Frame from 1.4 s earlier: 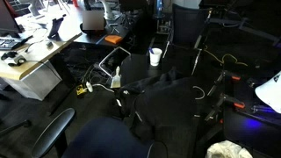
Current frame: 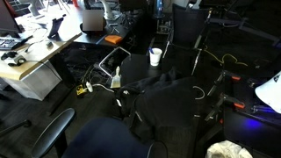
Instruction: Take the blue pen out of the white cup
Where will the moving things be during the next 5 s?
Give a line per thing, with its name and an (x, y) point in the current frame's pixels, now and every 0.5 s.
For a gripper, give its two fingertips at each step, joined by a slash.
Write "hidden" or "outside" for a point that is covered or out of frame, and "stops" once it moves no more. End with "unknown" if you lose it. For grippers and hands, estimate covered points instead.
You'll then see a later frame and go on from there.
gripper: (188, 7)/(187, 12) (175, 24)/(173, 30) (170, 33)/(167, 39) (170, 33)/(167, 39) (168, 37)/(165, 43) (163, 43)/(161, 46) (159, 46)/(157, 49) (157, 48)/(155, 51) (156, 51)/(154, 54) (155, 52)/(153, 55) (153, 53)/(152, 55)

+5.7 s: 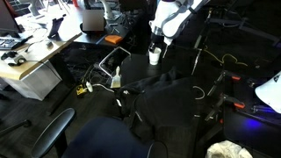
blue and white pen: (154, 54) (156, 48) (160, 40) (164, 37) (171, 40) (176, 43) (177, 47) (176, 51) (175, 54) (174, 57) (171, 60)
gripper: (152, 53)/(151, 54) (155, 45)/(154, 46) (158, 36)/(157, 37) (162, 32)/(161, 34) (169, 35)/(168, 36) (175, 38)/(173, 39) (176, 42)/(175, 43) (175, 47)/(174, 48) (175, 51)/(173, 51) (173, 55)/(171, 56) (170, 58)/(169, 59)

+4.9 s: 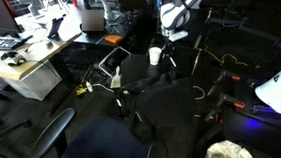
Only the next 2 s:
gripper: (170, 58)/(169, 58) (169, 59)/(168, 60) (169, 55)/(163, 58) (171, 49)/(163, 52) (176, 44)/(167, 47)

